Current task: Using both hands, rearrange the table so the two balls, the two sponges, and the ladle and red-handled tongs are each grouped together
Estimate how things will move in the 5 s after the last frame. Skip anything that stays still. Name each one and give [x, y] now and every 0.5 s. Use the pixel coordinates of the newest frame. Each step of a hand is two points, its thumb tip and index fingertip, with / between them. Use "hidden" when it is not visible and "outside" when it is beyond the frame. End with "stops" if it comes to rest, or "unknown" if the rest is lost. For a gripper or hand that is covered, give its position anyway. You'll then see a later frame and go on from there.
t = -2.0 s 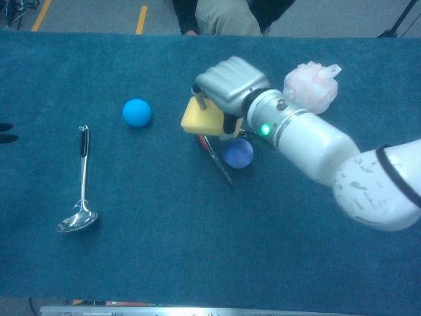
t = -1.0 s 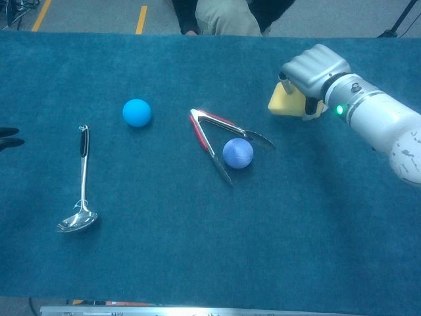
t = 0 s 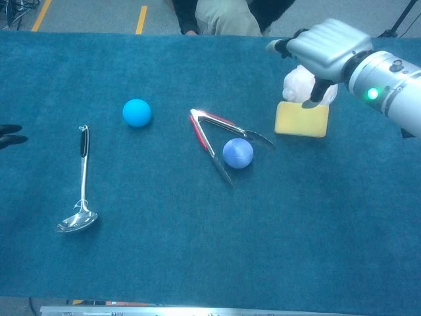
purple ball: [238, 153] [238, 153] [238, 153] [238, 153] [239, 155] [228, 126] [201, 129] [184, 137] [172, 139] [152, 135] [147, 135]
left robot hand: [0, 202]/[28, 139] [0, 201]/[24, 138] [0, 203]/[14, 140] [0, 203]/[13, 140] [0, 202]/[10, 138] [0, 202]/[9, 138] [0, 202]/[6, 138] [0, 202]/[4, 138] outside outside [0, 202]/[4, 138]
right robot hand: [303, 106]/[267, 49] [274, 151]/[223, 106] [256, 165]/[206, 128] [259, 169]/[216, 136] [255, 164]/[222, 136] [241, 138]/[215, 108] [215, 140]/[188, 110] [197, 145]/[167, 119] [192, 145]/[157, 114] [215, 138]/[176, 97] [257, 146]/[219, 107]

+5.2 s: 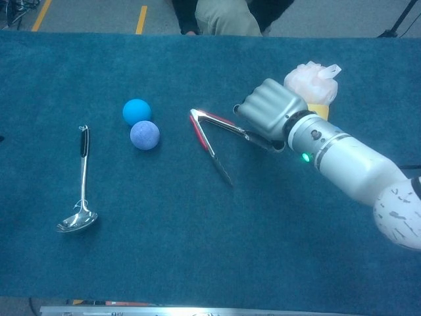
red-handled tongs: [222, 137] [222, 137] [222, 137] [222, 137] [221, 137] [221, 139] [221, 143] [226, 155] [238, 176] [257, 202] [255, 223]
left robot hand: [0, 202]/[4, 138] [0, 203]/[9, 140] [0, 203]/[10, 139] [0, 203]/[8, 139] [0, 203]/[11, 140] [0, 203]/[12, 141] [0, 204]/[12, 142] [0, 205]/[11, 143] [0, 206]/[15, 143] [0, 206]/[19, 143] [0, 202]/[21, 137]
right robot hand: [274, 149]/[236, 111] [278, 147]/[243, 111] [269, 147]/[241, 118] [261, 143]/[242, 122] [257, 142]/[244, 127] [254, 144]/[242, 130] [251, 146]/[240, 134] [254, 156]/[241, 142] [266, 174]/[251, 161] [282, 187]/[251, 162] [285, 170]/[249, 141]

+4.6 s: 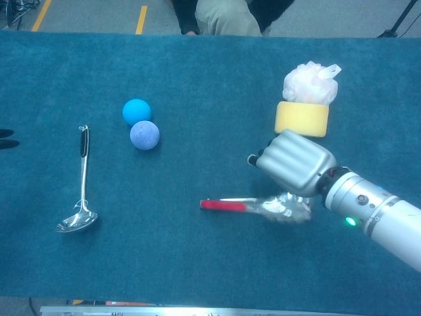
red-handled tongs: [261, 207] [253, 227] [252, 231] stops
left robot hand: [0, 206]/[20, 143] [0, 201]/[22, 136] [0, 192]/[23, 125] [5, 192]/[38, 126] [9, 197]/[47, 135] [15, 217]/[56, 158] [32, 239]/[73, 185] [53, 245]/[89, 198] [65, 243]/[94, 204] [66, 236]/[84, 209] [68, 229]/[80, 208]
right robot hand: [285, 189]/[251, 161] [285, 165]/[249, 136] [309, 130]/[275, 89] [335, 117]/[305, 67] [342, 121]/[314, 73] [343, 124]/[316, 79] [347, 125]/[321, 81] [354, 126]/[329, 83] [357, 124]/[333, 84] [358, 121]/[336, 83] [359, 117]/[339, 80]

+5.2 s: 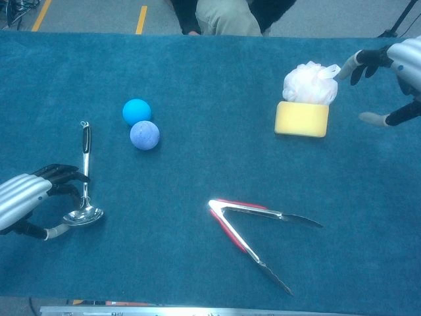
steel ladle: [85, 184] [89, 182] [88, 179] [74, 168] [76, 150] [117, 151] [166, 176] [193, 209] [201, 227] [200, 223] [198, 223]
left robot hand: [69, 226]/[80, 207] [78, 224]/[82, 213] [83, 221]/[81, 210] [74, 204]/[73, 187] [73, 191]/[72, 172] [100, 203]/[99, 188] [138, 230]/[136, 219] [156, 257]/[154, 249] [163, 268]/[171, 261] [168, 259]/[190, 254] [161, 242]/[196, 234]
right robot hand: [359, 116]/[339, 78] [360, 110]/[343, 73] [360, 104]/[345, 67] [357, 102]/[342, 66] [351, 102]/[337, 66] [346, 92]/[334, 54] [348, 79]/[338, 39] [353, 78]/[345, 38] [357, 81]/[350, 40] [362, 81]/[354, 42] [365, 80]/[359, 39]

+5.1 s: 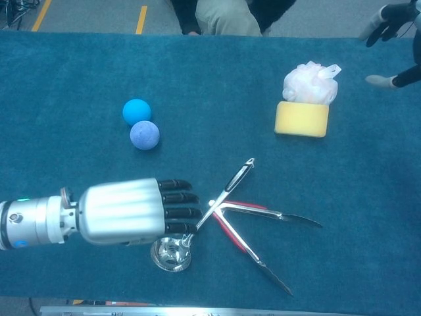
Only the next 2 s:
left robot hand: [159, 238]/[197, 230] [115, 180]/[148, 156] [60, 130]/[82, 92] outside outside
right robot hand: [366, 79]/[360, 39] [385, 79]/[380, 38] [407, 78]/[405, 36] outside outside

